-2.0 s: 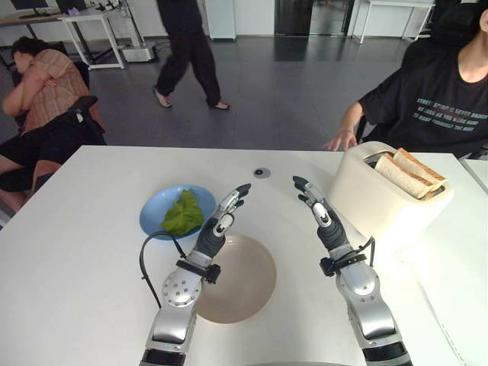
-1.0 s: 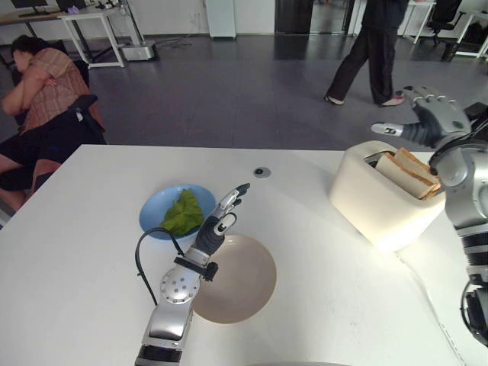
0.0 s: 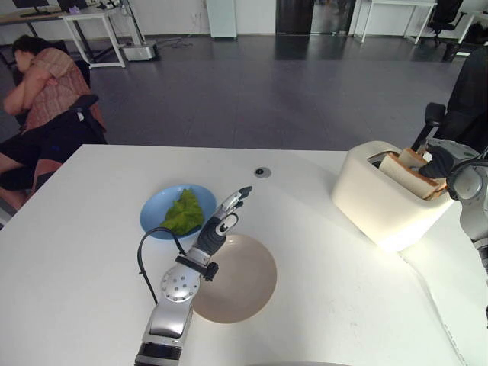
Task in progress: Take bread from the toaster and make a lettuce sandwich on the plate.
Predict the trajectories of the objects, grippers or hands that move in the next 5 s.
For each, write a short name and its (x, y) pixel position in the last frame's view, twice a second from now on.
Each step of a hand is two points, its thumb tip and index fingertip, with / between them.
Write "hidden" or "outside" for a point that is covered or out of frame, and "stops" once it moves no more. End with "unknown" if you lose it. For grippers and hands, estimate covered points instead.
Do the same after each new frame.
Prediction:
white bread slice: (419, 173) (347, 205) (274, 237) (235, 270) (234, 280) stops
green lettuce leaf: (183, 213) (183, 213) (183, 213) (183, 213) (183, 213) (183, 213) (183, 212) (195, 216) (218, 225) (230, 225) (239, 246)
left robot hand: (236, 217)/(252, 187) (199, 197)/(210, 169) (162, 177)/(169, 150) (140, 165)/(143, 140) (171, 183)/(158, 155) (186, 217)/(165, 190) (186, 223)/(173, 201) (191, 212)/(193, 197) (219, 212)/(225, 193) (228, 217)/(236, 191) (231, 256)/(241, 225)
right robot hand: (412, 167)/(422, 148) (341, 195)/(342, 175) (269, 224)/(262, 201) (228, 255)/(216, 233) (226, 228)/(216, 212) (228, 219)/(216, 204) (230, 219)/(219, 204) (235, 213)/(225, 199) (242, 204)/(233, 189) (246, 196)/(237, 182) (246, 196)/(238, 182)

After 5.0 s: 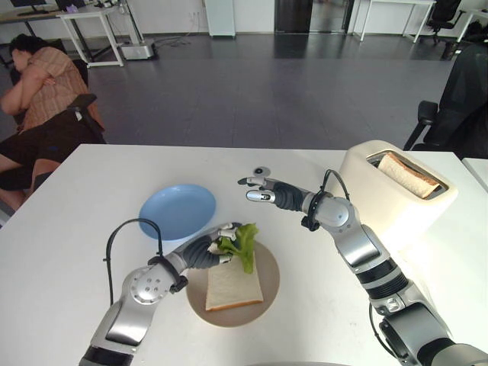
white bread slice: (233, 281) (233, 281) (226, 274) (220, 268) stops
white bread slice: (406, 179) (406, 179) (406, 179) (406, 179) (406, 179) (405, 180) (374, 194) (300, 226) (226, 259) (217, 267) (216, 266)
green lettuce leaf: (239, 246) (239, 262) (229, 267) (222, 270) stops
beige plate: (233, 281) (233, 281) (225, 275) (219, 269) stops
left robot hand: (231, 256)/(241, 225) (227, 265)/(239, 233) (223, 241)/(233, 213) (210, 211)/(219, 186) (181, 178)/(193, 158) (181, 177)/(192, 157) (179, 175)/(189, 156) (174, 175)/(184, 156) (169, 175)/(178, 156) (170, 190)/(195, 168) (168, 256)/(249, 224)
right robot hand: (246, 196)/(238, 182) (246, 196)/(238, 181) (246, 195)/(237, 181) (269, 180)/(267, 160) (353, 141)/(377, 107) (383, 158)/(402, 133) (361, 184)/(365, 161) (289, 210)/(285, 192) (216, 236)/(206, 223) (204, 246)/(195, 232) (207, 245)/(199, 231)

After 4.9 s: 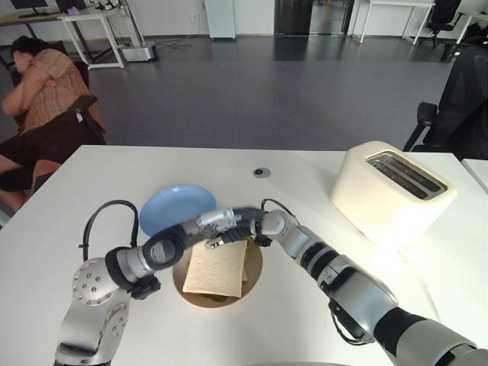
white bread slice: (217, 266) (219, 264) (216, 263) (212, 257) (210, 253) (210, 253) (210, 254) (240, 241) (254, 226) (262, 212) (269, 202)
white bread slice: (216, 267) (217, 264) (215, 263) (210, 257) (209, 254) (209, 253) (209, 254) (238, 241) (254, 225) (263, 210) (271, 198)
green lettuce leaf: (222, 268) (223, 266) (220, 266) (216, 259) (214, 255) (213, 255) (213, 256) (242, 243) (256, 229) (264, 214) (271, 203)
beige plate: (217, 267) (220, 265) (217, 264) (213, 257) (212, 254) (212, 254) (212, 255) (241, 241) (255, 226) (263, 213) (269, 202)
blue plate: (178, 212) (178, 212) (177, 211) (174, 207) (172, 205) stops
left robot hand: (162, 250)/(248, 216) (191, 278)/(253, 255) (225, 292)/(260, 267) (217, 279)/(252, 255) (146, 230)/(220, 200) (141, 260)/(169, 243) (166, 286)/(171, 275) (202, 258)/(207, 246) (221, 235)/(226, 223) (234, 215)/(239, 205) (233, 198)/(244, 185)
right robot hand: (207, 246)/(198, 231) (209, 242)/(201, 230) (209, 231)/(200, 220) (211, 166)/(200, 169) (232, 144)/(212, 154) (282, 258)/(278, 269) (281, 304)/(283, 317) (273, 294)/(276, 307) (277, 270)/(279, 283) (284, 244)/(284, 257) (293, 220)/(286, 221)

